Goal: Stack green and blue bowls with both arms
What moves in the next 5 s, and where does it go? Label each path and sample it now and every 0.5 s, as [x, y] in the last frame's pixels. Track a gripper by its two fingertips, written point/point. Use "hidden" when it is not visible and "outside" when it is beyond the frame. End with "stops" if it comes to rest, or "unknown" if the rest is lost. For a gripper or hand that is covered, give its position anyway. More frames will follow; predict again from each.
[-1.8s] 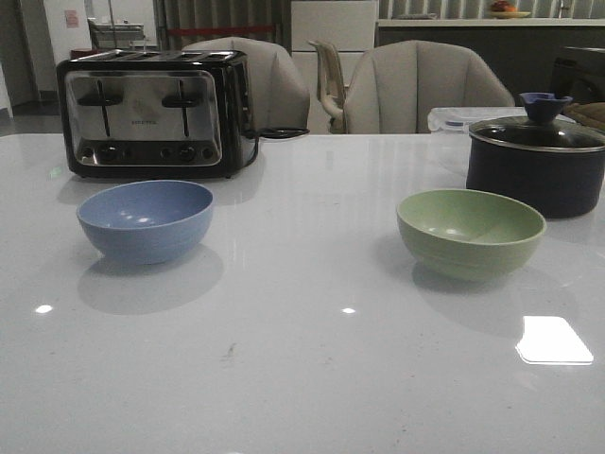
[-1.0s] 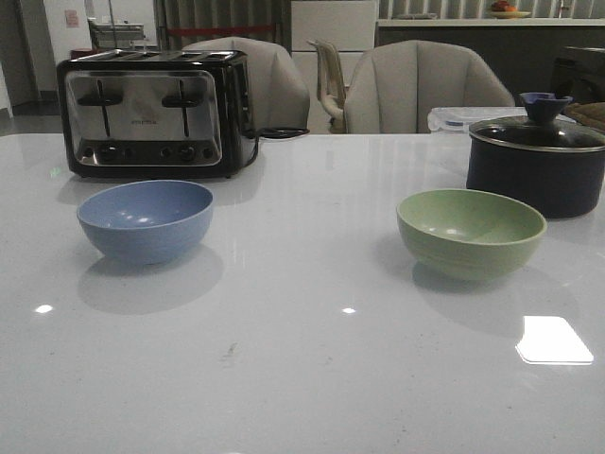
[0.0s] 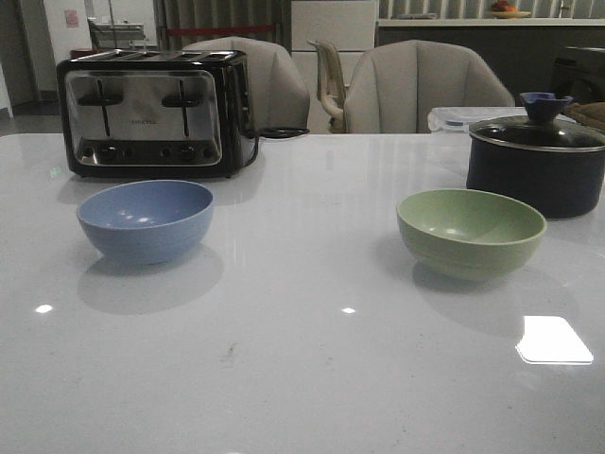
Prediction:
green bowl: [471, 235] [471, 235] [471, 235] [471, 235] [471, 235] [471, 235] [453, 210] [401, 197] [302, 269] [302, 277] [302, 282]
robot's right gripper: outside outside outside outside [525, 222]/[577, 231] [501, 235]/[549, 244] [517, 242]/[536, 245] [435, 180]/[454, 182] [353, 273]/[371, 272] [343, 229]/[385, 228] [505, 110]/[556, 101]

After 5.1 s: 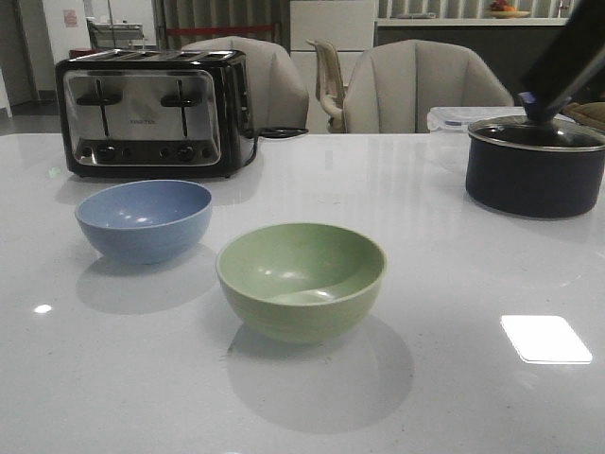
blue bowl: [145, 221] [145, 221] [145, 221] [145, 221] [161, 191] [190, 137] [238, 106] [300, 209] [295, 246] stops
robot's left gripper: outside outside [17, 166]/[84, 174] [86, 219]/[137, 226] [104, 225]/[116, 226] [83, 111]/[96, 111] [193, 107]/[205, 106] [254, 206]/[266, 207] [245, 224]/[283, 227] [214, 77]/[262, 74] outside
robot's right gripper: [534, 107]/[586, 98] outside stops

